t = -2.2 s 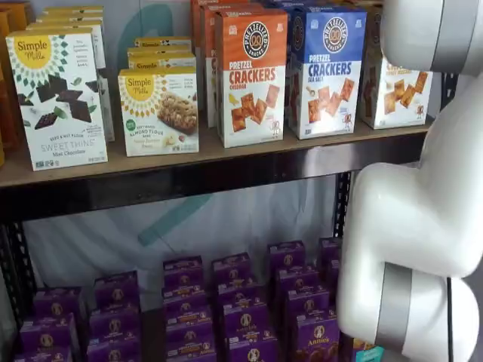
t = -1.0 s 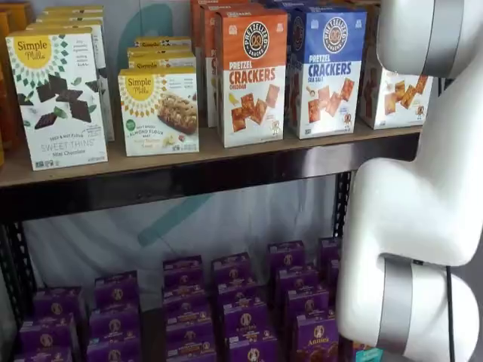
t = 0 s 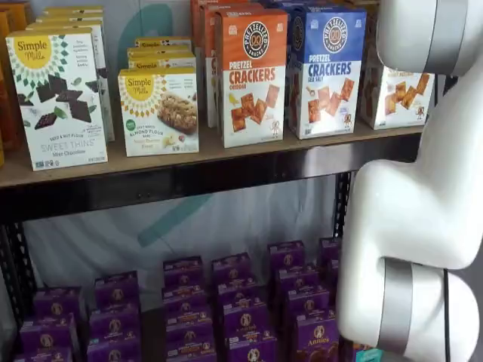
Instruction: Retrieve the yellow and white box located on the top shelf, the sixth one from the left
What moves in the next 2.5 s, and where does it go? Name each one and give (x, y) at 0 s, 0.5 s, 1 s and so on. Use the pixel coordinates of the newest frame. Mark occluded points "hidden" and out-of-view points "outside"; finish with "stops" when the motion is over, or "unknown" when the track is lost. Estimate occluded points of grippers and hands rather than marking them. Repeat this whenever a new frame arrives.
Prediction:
yellow and white pretzel crackers box: (400, 66) (400, 66) (400, 66) (402, 67) (411, 76) (418, 84)

